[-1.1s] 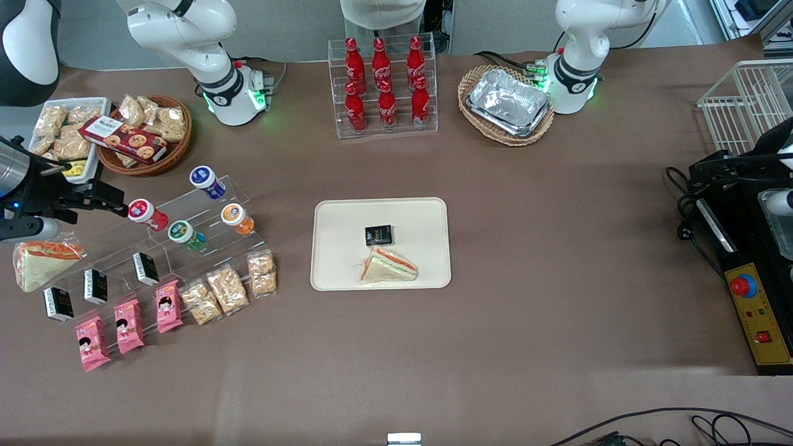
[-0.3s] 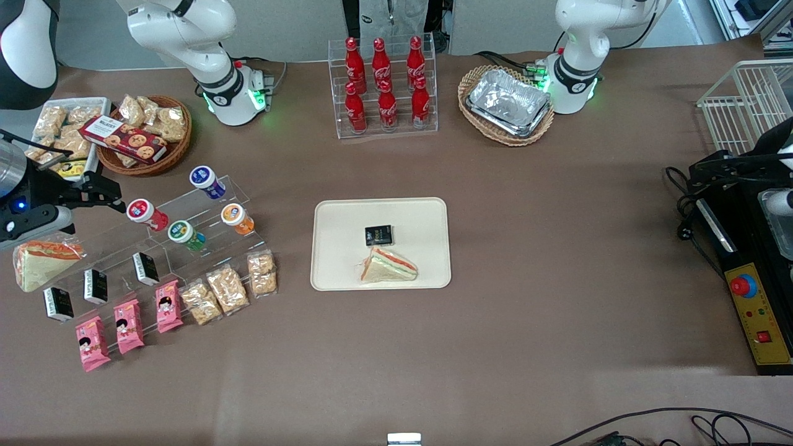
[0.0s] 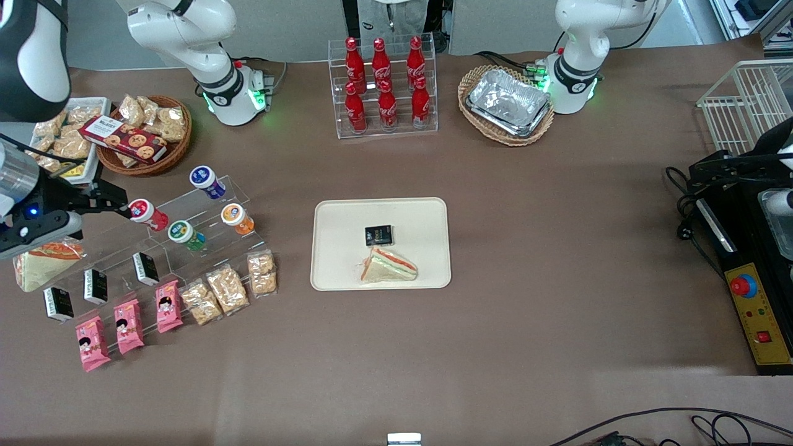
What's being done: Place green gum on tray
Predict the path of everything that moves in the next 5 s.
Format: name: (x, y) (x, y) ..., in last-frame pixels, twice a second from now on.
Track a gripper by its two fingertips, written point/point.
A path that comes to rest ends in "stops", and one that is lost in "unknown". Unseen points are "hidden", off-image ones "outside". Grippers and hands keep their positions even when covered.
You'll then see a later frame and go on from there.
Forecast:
green gum bottle: (187, 235) (187, 235) (187, 235) (187, 235) (183, 233) (159, 230) (135, 226) (150, 206) (197, 202) (260, 211) (323, 220)
gripper: (85, 234)/(130, 215) (121, 241)/(161, 225) (152, 243)/(188, 228) (167, 239)/(201, 226) (177, 237)/(198, 229) (172, 240)/(194, 231) (124, 231)/(149, 221) (110, 204)/(140, 194) (209, 182)/(237, 181) (277, 195)/(302, 198) (319, 211)/(339, 215)

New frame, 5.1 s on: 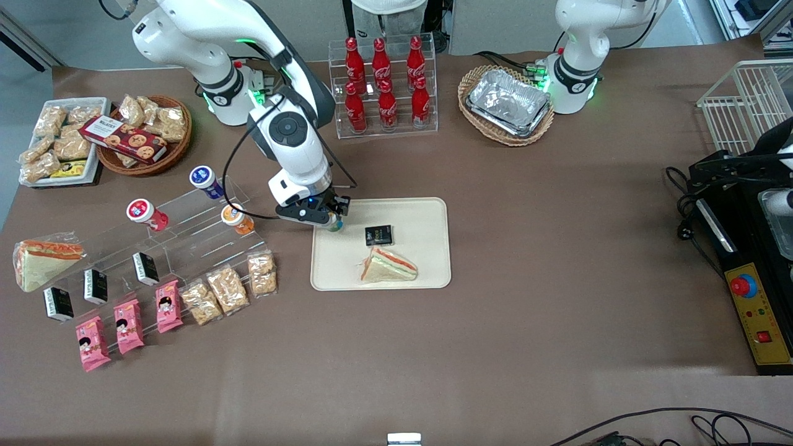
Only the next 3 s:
gripper: (322, 214)/(341, 218) (325, 222)/(343, 225) (319, 219)/(348, 225) (318, 216)/(348, 223) (305, 184)/(342, 191) (261, 159)/(307, 161) (136, 204)/(185, 196)

